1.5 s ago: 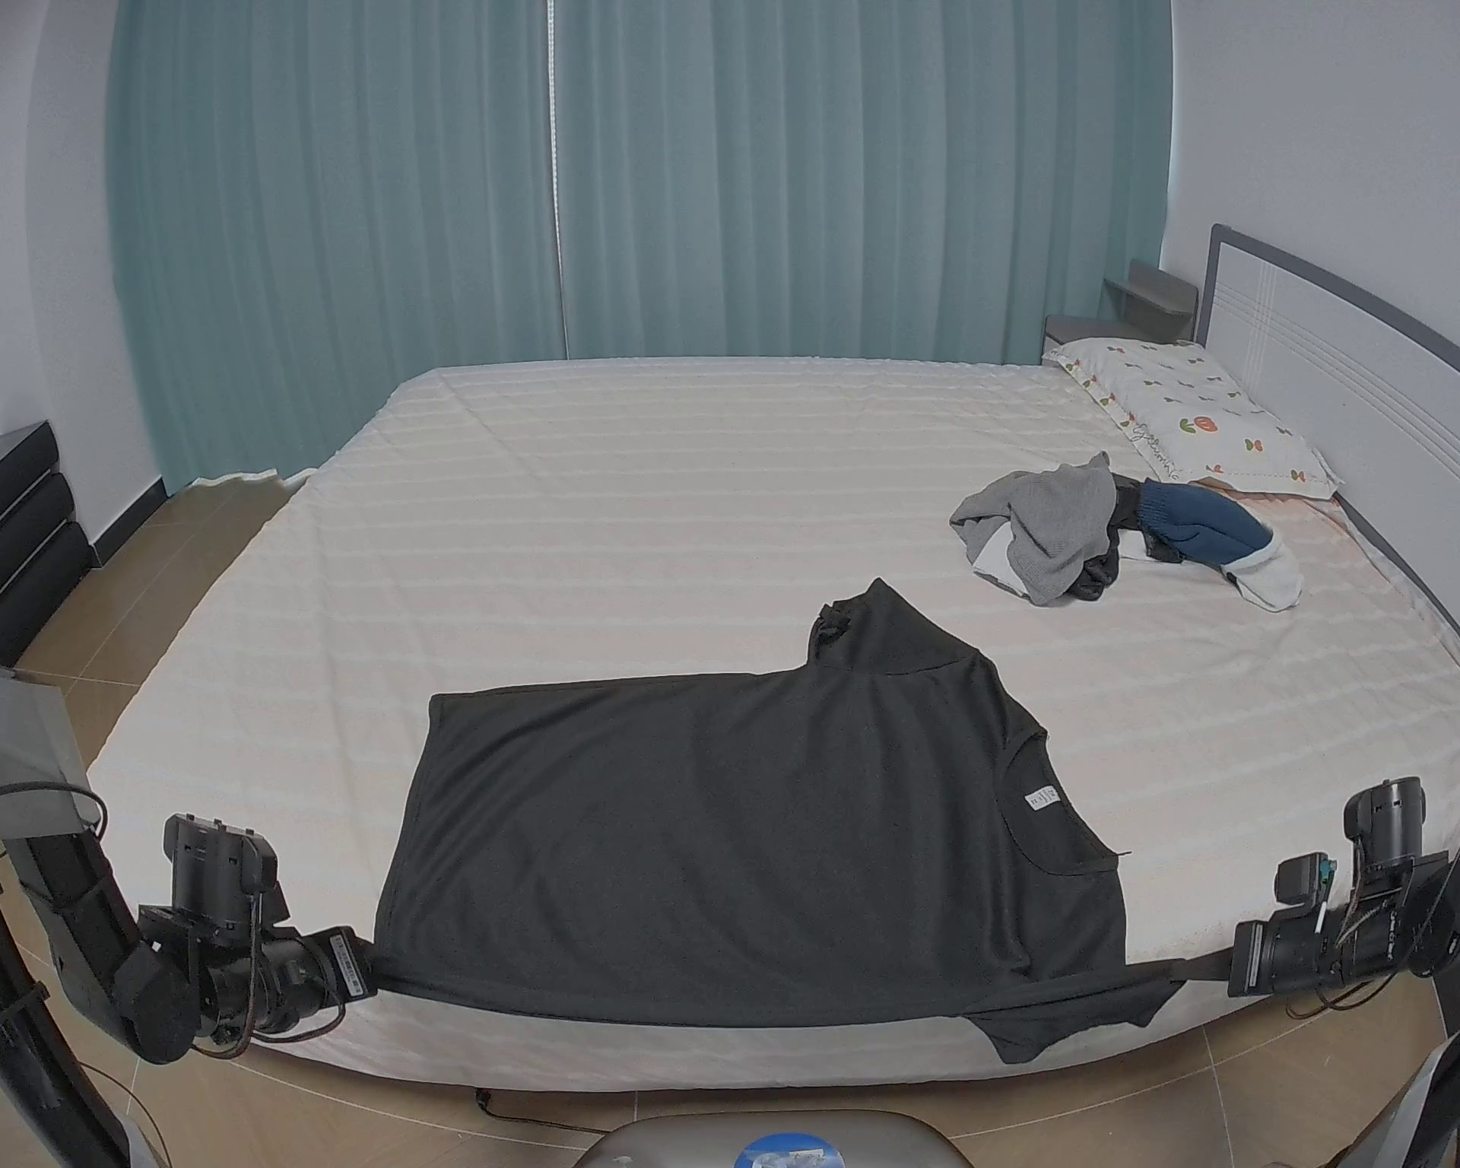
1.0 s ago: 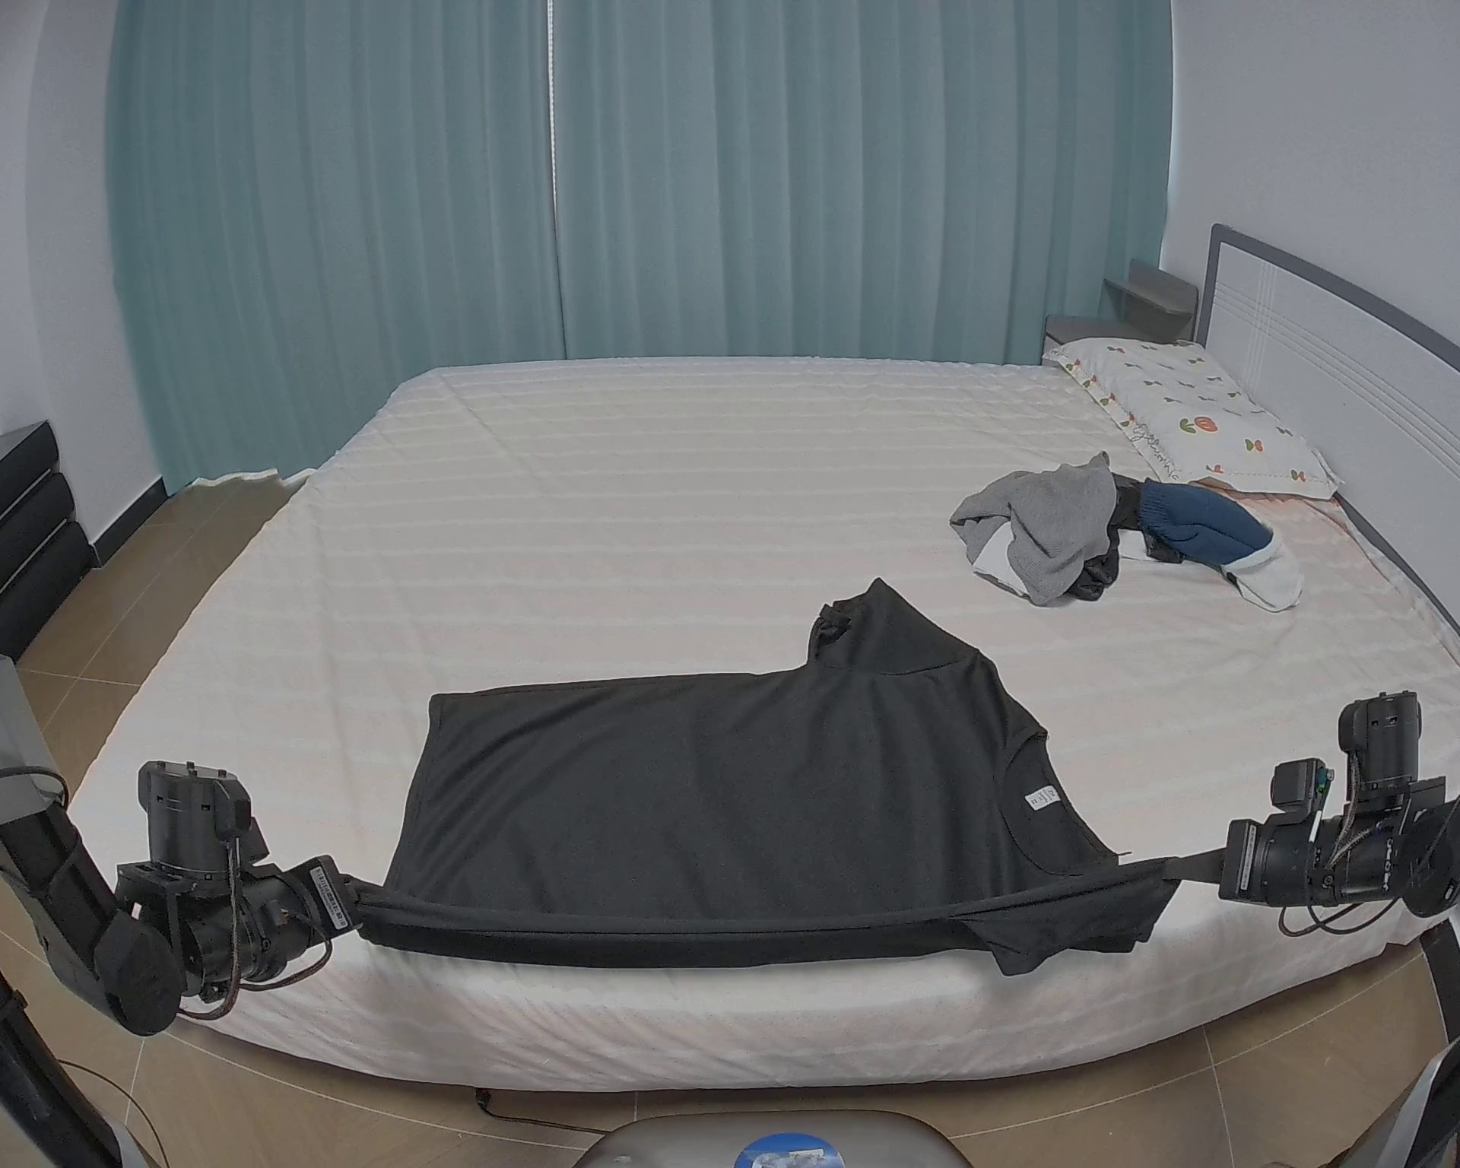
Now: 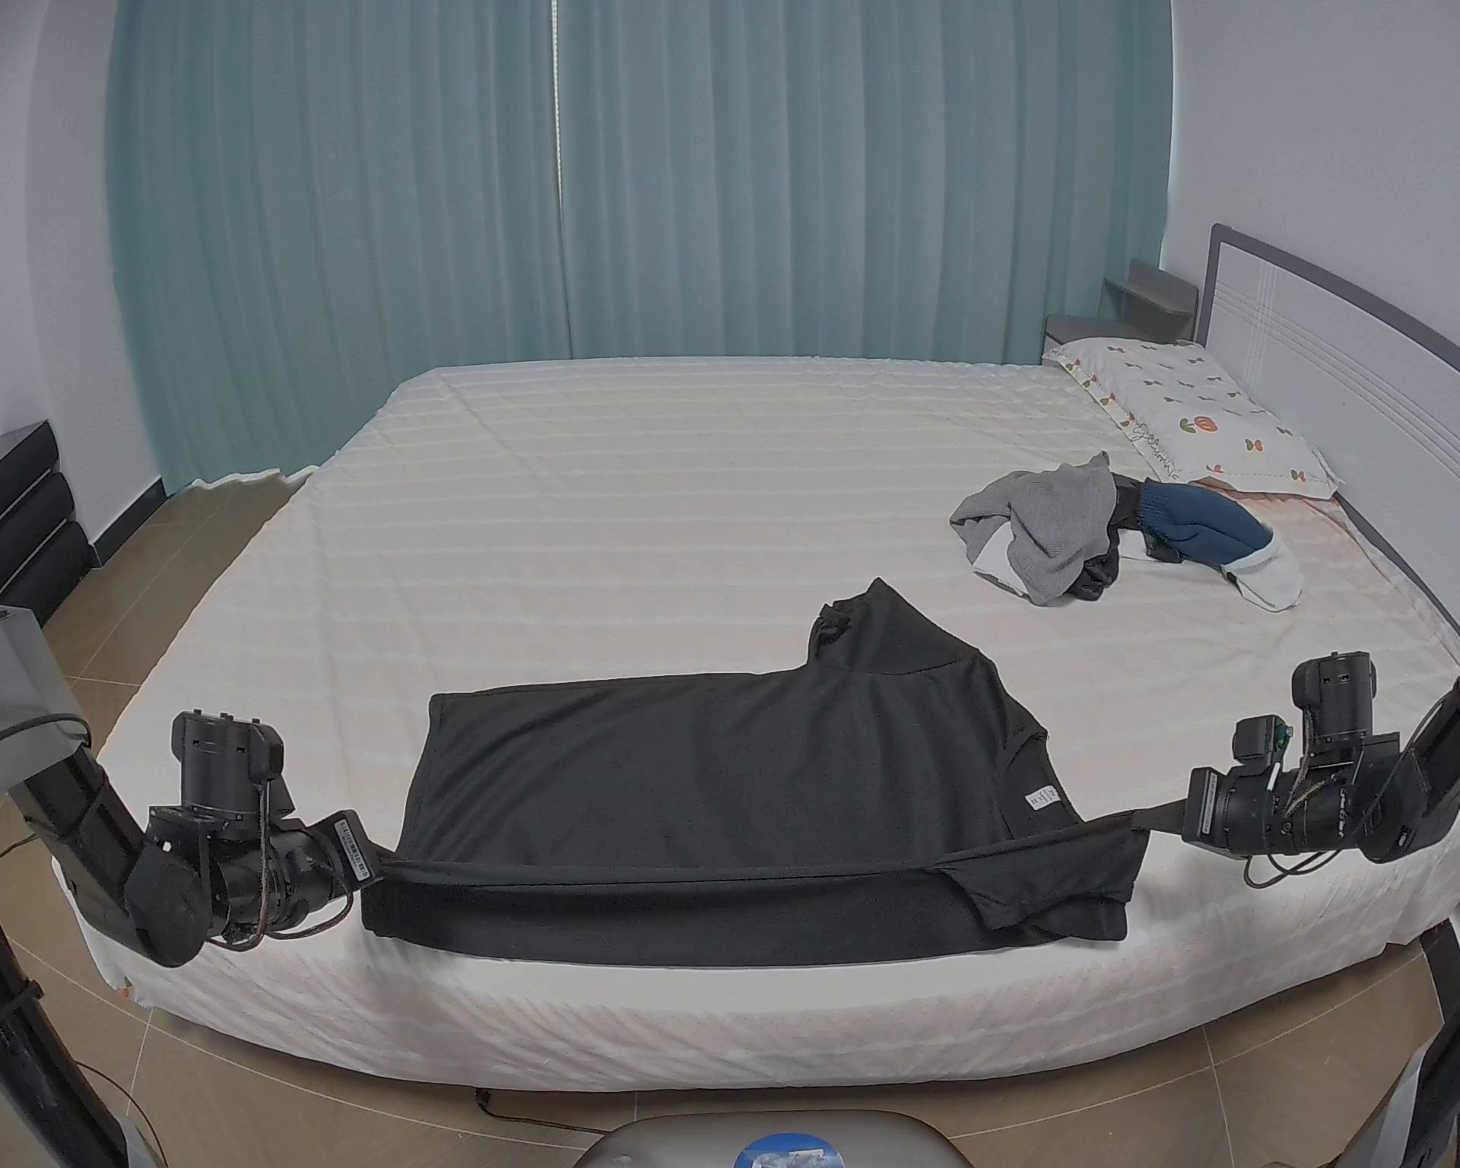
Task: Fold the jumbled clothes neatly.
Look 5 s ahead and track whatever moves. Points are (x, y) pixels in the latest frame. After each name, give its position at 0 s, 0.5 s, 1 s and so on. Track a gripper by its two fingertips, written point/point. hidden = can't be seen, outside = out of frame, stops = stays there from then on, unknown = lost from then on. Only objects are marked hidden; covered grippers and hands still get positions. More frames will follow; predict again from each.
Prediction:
robot's left gripper: (366, 858)/(372, 855) (389, 849)/(394, 846) (397, 854)/(417, 843) (360, 865)/(434, 813) (364, 897)/(419, 823) (361, 904)/(415, 830) (362, 909)/(416, 836) (362, 909)/(417, 836) (359, 890)/(414, 816) (387, 878)/(446, 805) (422, 878)/(491, 806)
robot's right gripper: (1135, 808)/(1138, 809) (1102, 792)/(1105, 794) (1068, 785)/(1082, 792) (1050, 742)/(1102, 800) (1020, 787)/(1075, 859) (1071, 796)/(1127, 836) (1057, 843)/(1113, 869) (1108, 870)/(1111, 871) (1118, 878)/(1121, 879) (1094, 851)/(1149, 871) (1091, 793)/(1139, 849)

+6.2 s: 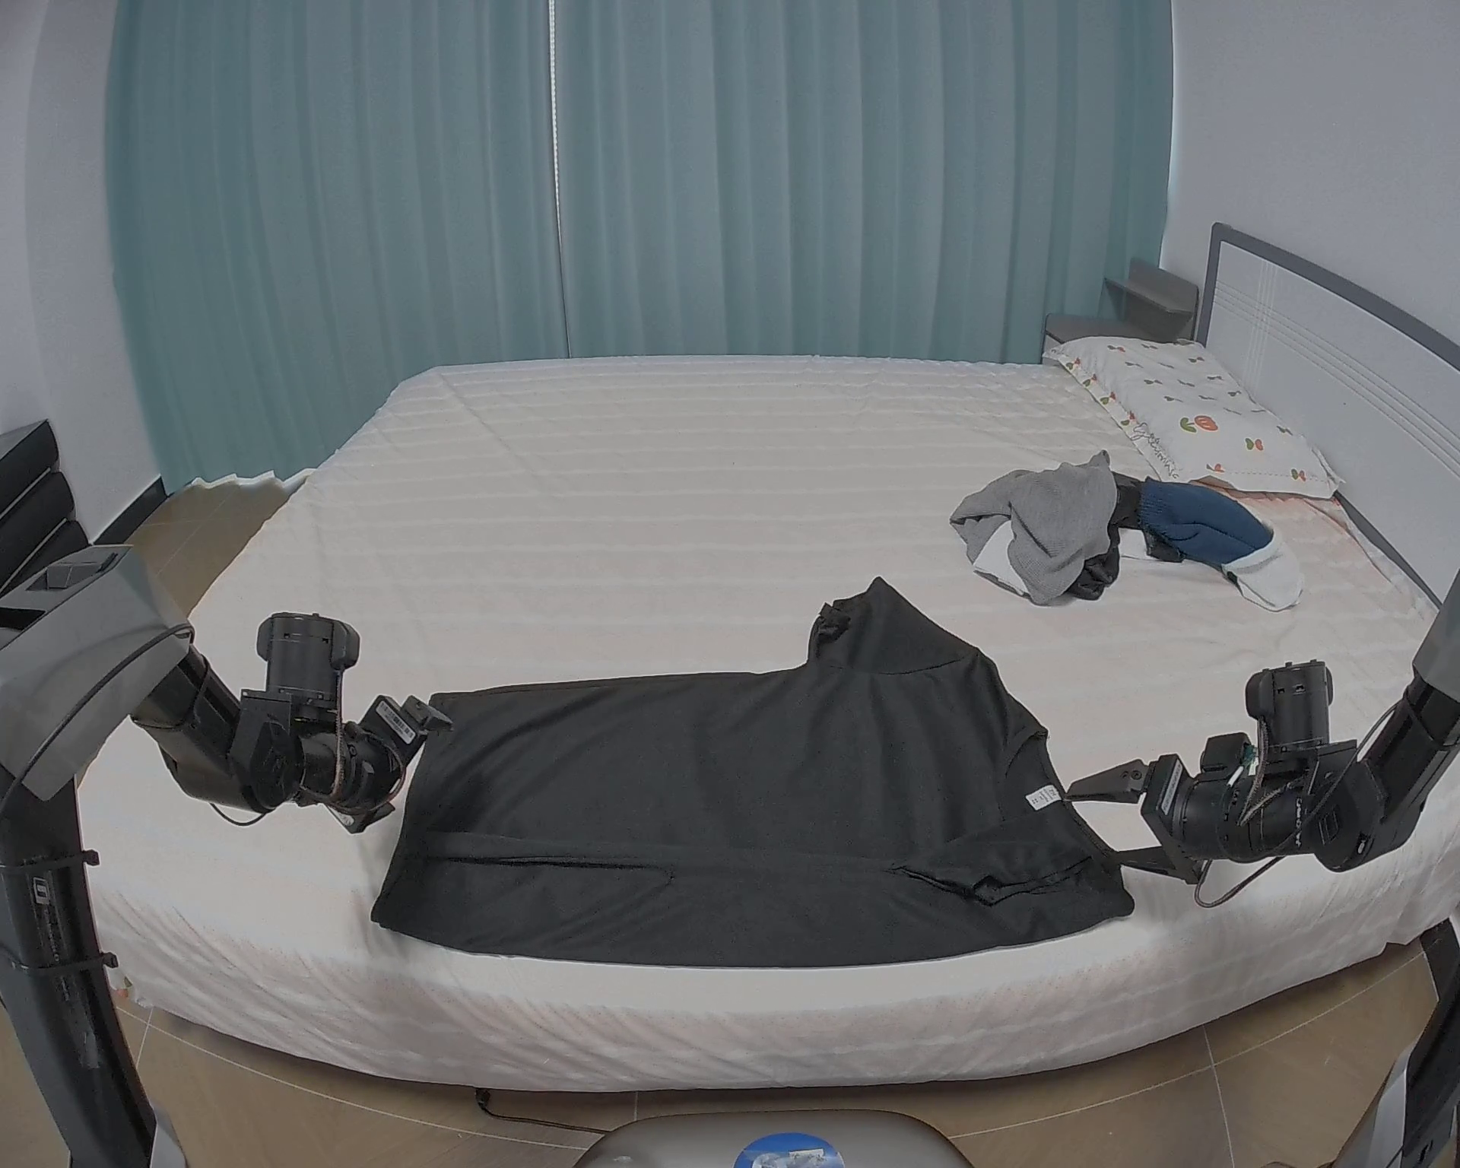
robot's left gripper: (388, 804)/(442, 727) (420, 843)/(480, 764) (495, 862)/(574, 799) (482, 817)/(555, 753) (404, 782)/(467, 711) (399, 809)/(466, 743) (415, 820)/(471, 770) (421, 811)/(425, 808) (402, 803)/(405, 799) stops
robot's right gripper: (1073, 786)/(1122, 848) (1067, 798)/(1116, 859) (1058, 804)/(1108, 864) (1054, 807)/(1105, 866) (1056, 809)/(1107, 868) (1058, 806)/(1111, 864) (1057, 796)/(1109, 854) (1058, 782)/(1110, 839) (1054, 748)/(1107, 796) (1017, 771)/(1066, 809) (1011, 788)/(1051, 817)

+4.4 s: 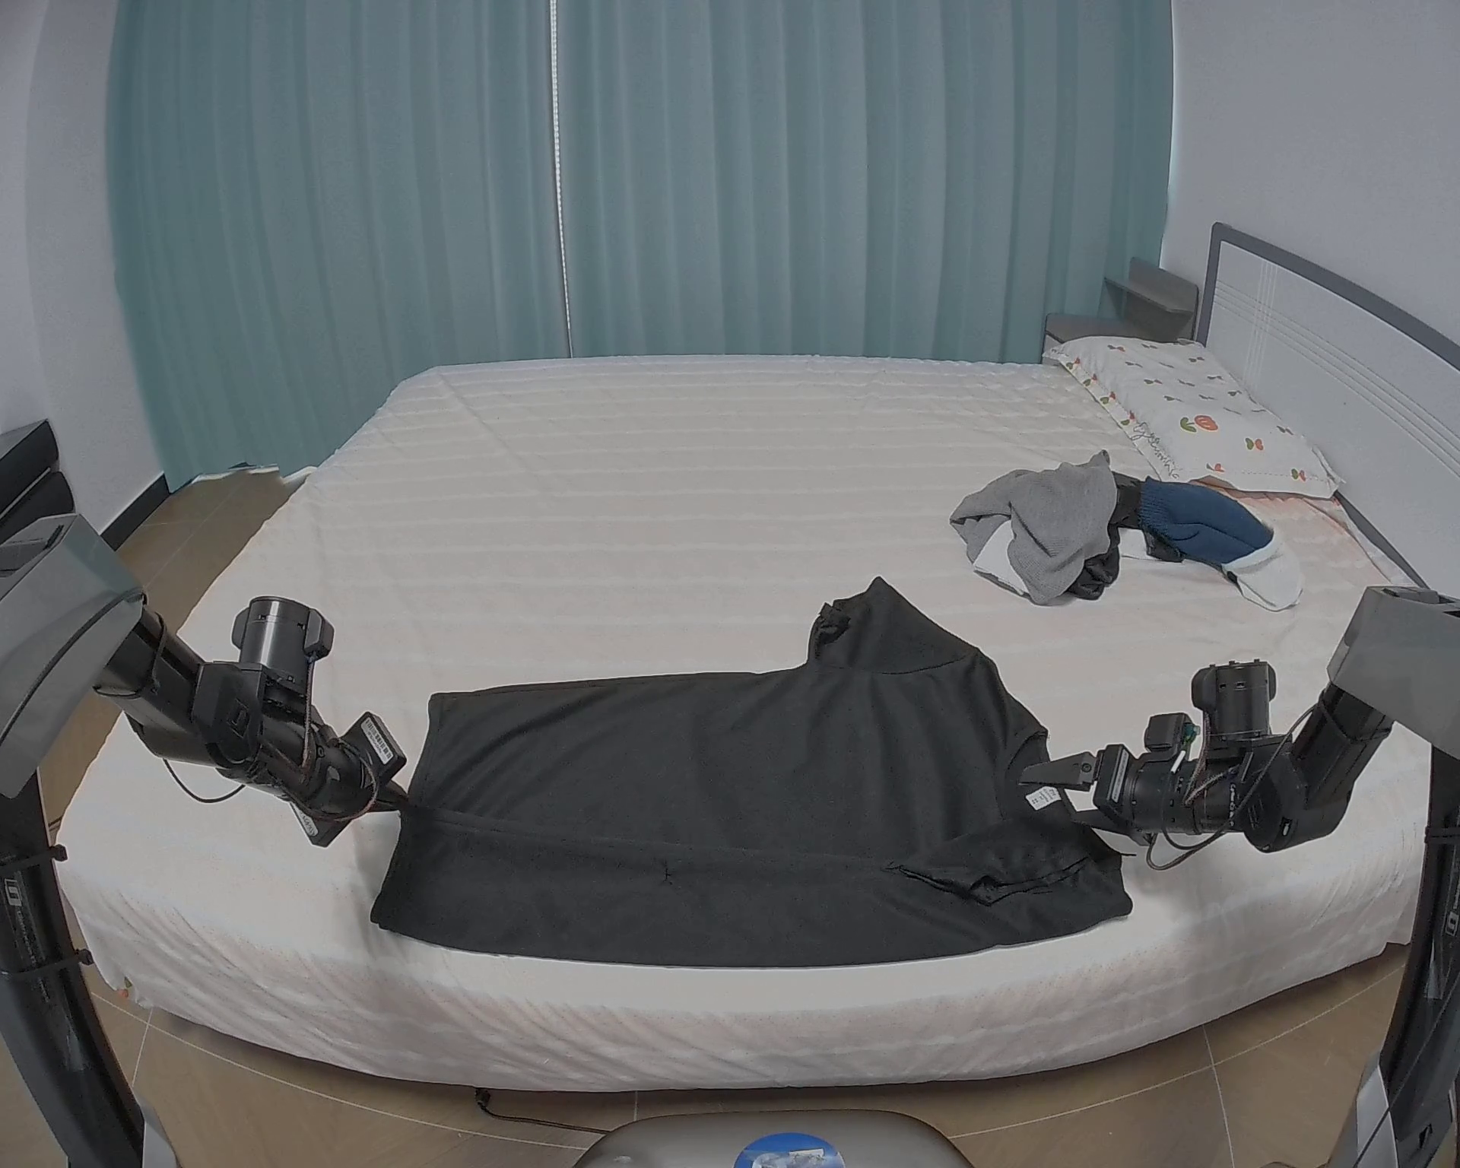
robot's left gripper: (400, 803)/(404, 799) (400, 805)/(404, 802) (399, 804)/(403, 800) (391, 803)/(395, 800) (354, 817)/(357, 813) (332, 856)/(336, 852) (334, 902)/(339, 899) (342, 867)/(346, 864) (363, 844)/(367, 840) (378, 847)/(382, 844) (366, 868)/(410, 832)
robot's right gripper: (1023, 770)/(1072, 808) (1007, 781)/(1055, 817) (1045, 804)/(1048, 806) (1066, 797)/(1068, 799) (1109, 782)/(1112, 784) (1135, 802)/(1137, 804) (1157, 825)/(1159, 827) (1147, 807)/(1149, 809) (1096, 775)/(1098, 778) (1069, 776)/(1071, 778) (1043, 778)/(1070, 800)

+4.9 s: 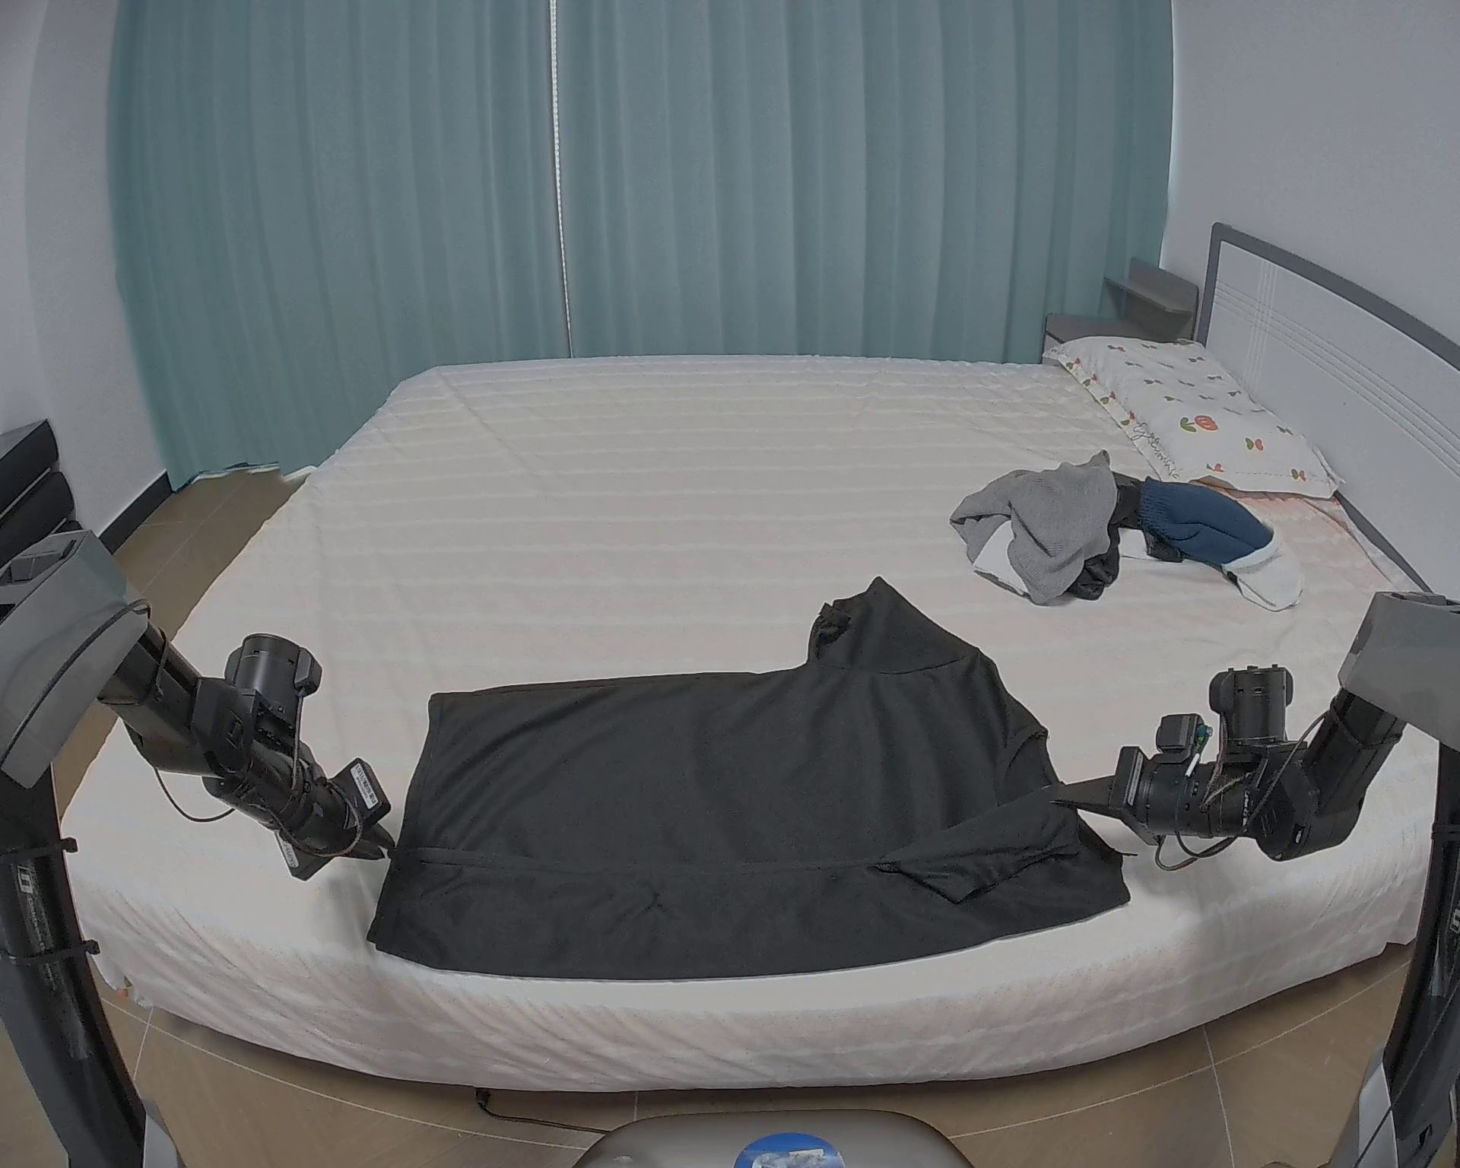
robot's left gripper: (379, 857)/(395, 844) (346, 872)/(411, 805) (347, 880)/(401, 801) (348, 894)/(402, 816) stops
robot's right gripper: (1054, 784)/(1064, 792) (1045, 755)/(1087, 808) (1001, 784)/(1050, 856) (990, 787)/(1038, 863) (1007, 809)/(1019, 830) (1027, 844)/(1030, 849) (1002, 783)/(1040, 842) (987, 762)/(1034, 836) (999, 733)/(1046, 810) (972, 760)/(1021, 834) (974, 776)/(1024, 847)

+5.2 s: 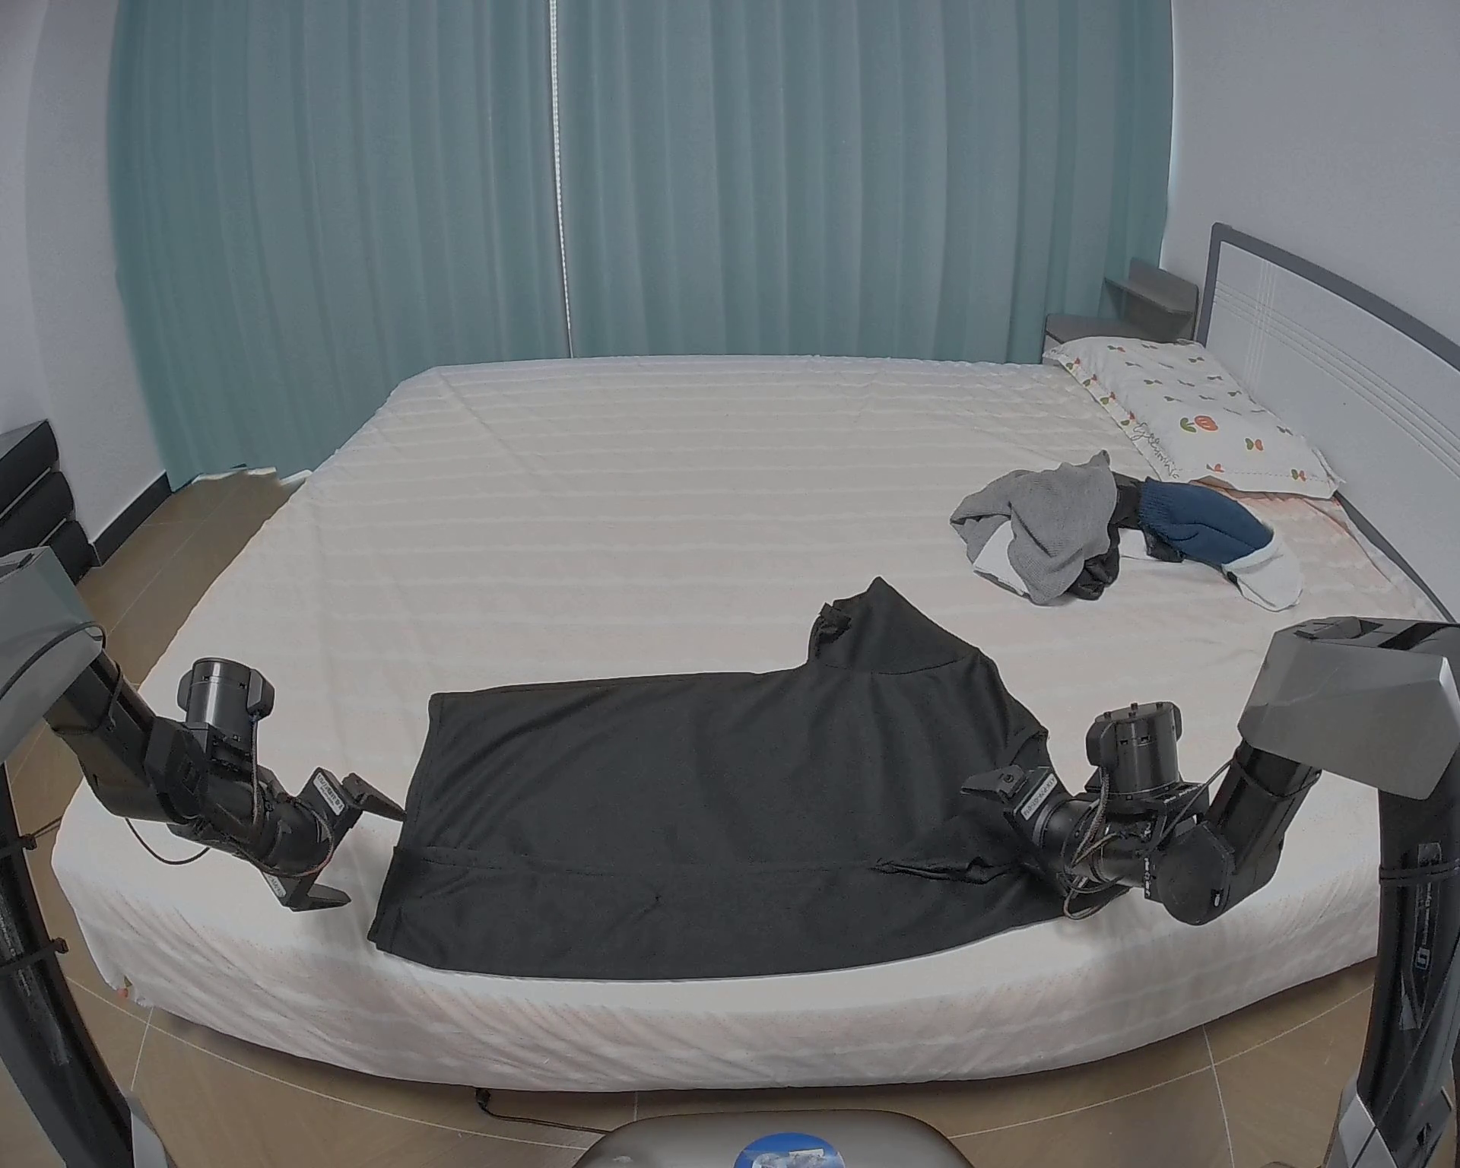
robot's right gripper: (979, 775)/(1029, 846) (1030, 743)/(1078, 809) (1009, 753)/(1062, 804) (1020, 773)/(1058, 806) (1044, 791)/(1047, 794) (1053, 781)/(1058, 785) (1006, 772)/(1061, 810) (1032, 805)/(1036, 808) (1044, 792)/(1047, 794) (1056, 784)/(1058, 786) (1057, 791)/(1063, 794)

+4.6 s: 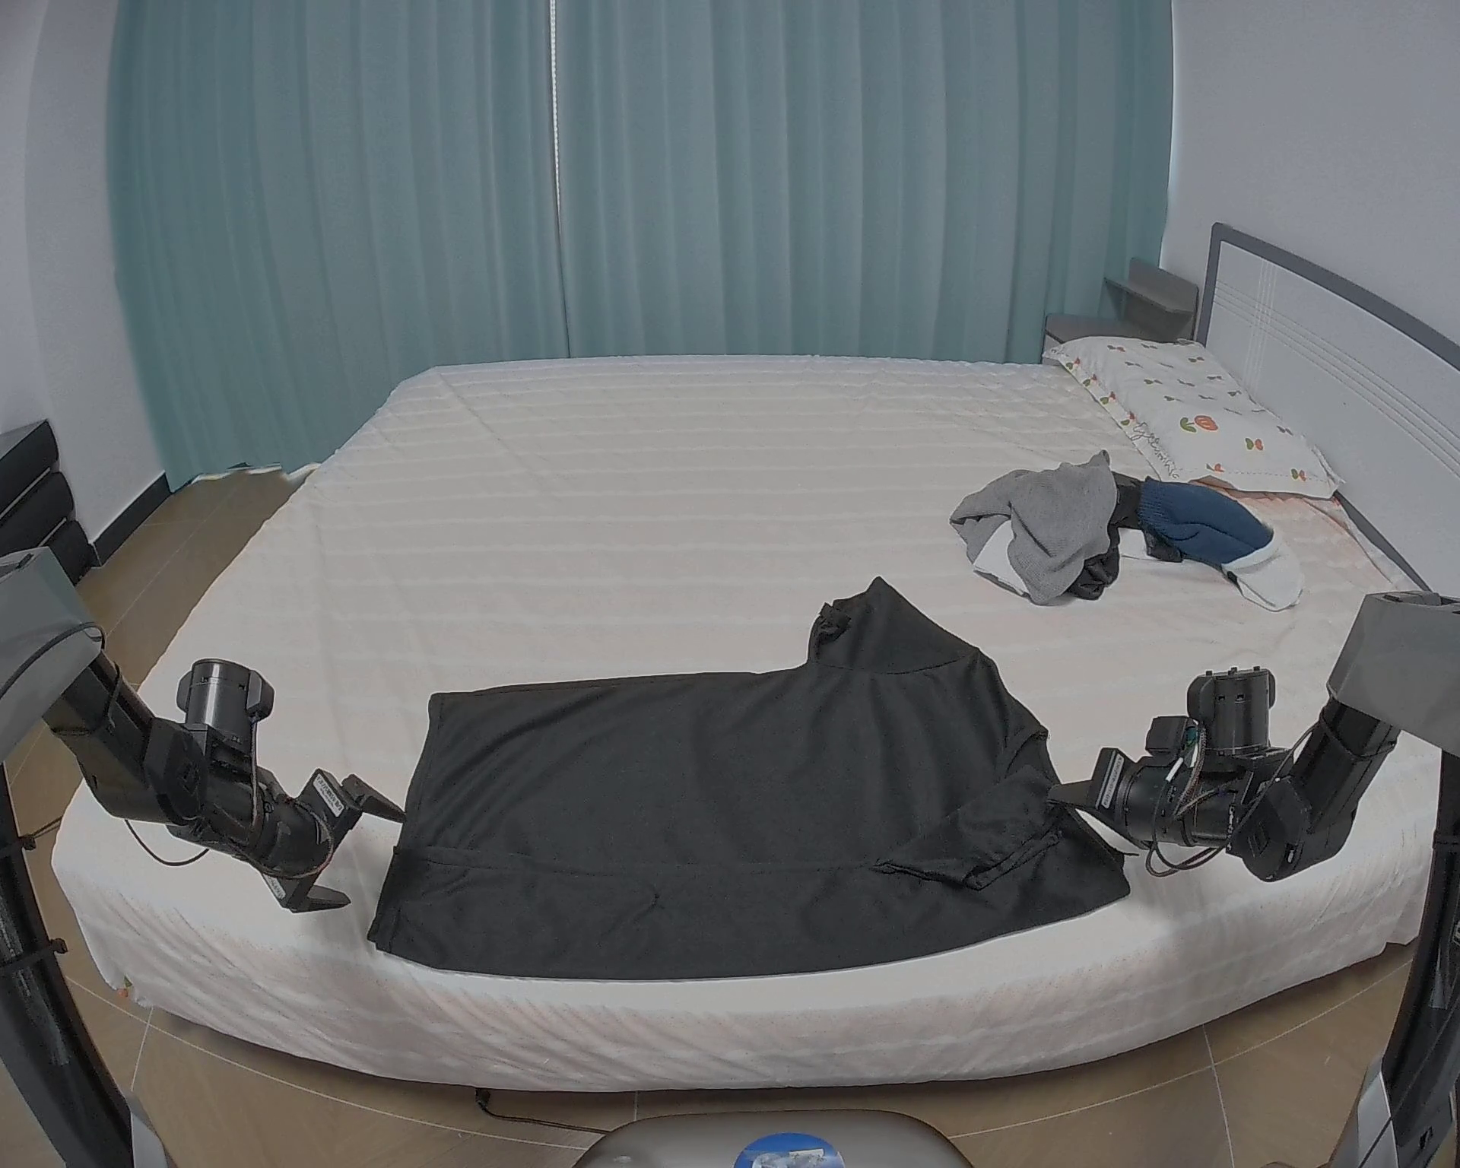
robot's right gripper: (1056, 784)/(1058, 786) (1051, 785)/(1070, 798) (1003, 762)/(1052, 832) (953, 804)/(1002, 886) (942, 795)/(990, 878) (962, 838)/(966, 845) (969, 859)/(971, 863) (953, 858)/(956, 862) (935, 885)/(956, 908) (977, 813)/(1042, 889) (1005, 800)/(1063, 859)

